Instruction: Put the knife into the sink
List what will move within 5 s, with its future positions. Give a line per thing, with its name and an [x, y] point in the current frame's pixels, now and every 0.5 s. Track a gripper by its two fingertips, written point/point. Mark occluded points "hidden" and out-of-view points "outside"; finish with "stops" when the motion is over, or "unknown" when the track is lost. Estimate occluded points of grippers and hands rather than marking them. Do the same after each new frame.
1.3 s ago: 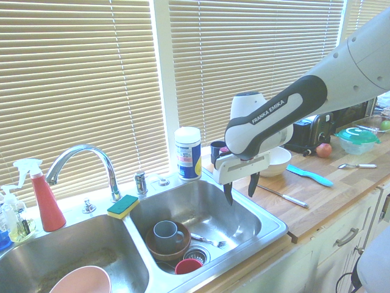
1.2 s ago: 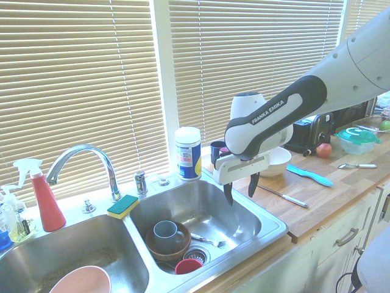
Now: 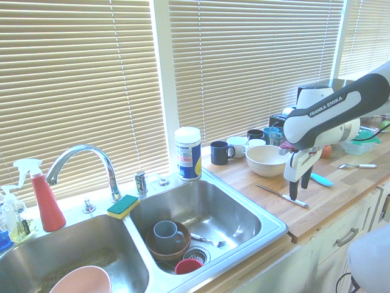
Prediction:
silver knife: [283, 196] [283, 196] [283, 196] [283, 196] [283, 196] [280, 197] [271, 189] [250, 182] [222, 194] [206, 209] [200, 222]
robot gripper: [293, 200]/[304, 189] [290, 205]/[301, 194] [288, 207]/[299, 196] [288, 207]/[298, 197] [289, 205]/[295, 199] [288, 204]/[292, 200] [278, 196]/[282, 193] [254, 189]/[259, 186] [225, 200]/[230, 198] [208, 215]/[213, 212] [200, 228]/[205, 225]

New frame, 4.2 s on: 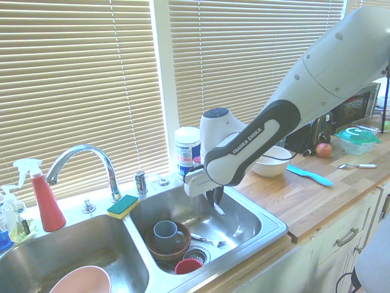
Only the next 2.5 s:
silver knife: [210, 201] [204, 214] [197, 227] [193, 237] [194, 240] [195, 242]
robot gripper: [213, 207]/[218, 204] [205, 220]/[210, 218] [197, 233]/[202, 231] [192, 242]/[198, 240] [193, 245]/[198, 243] [193, 246]/[198, 244]

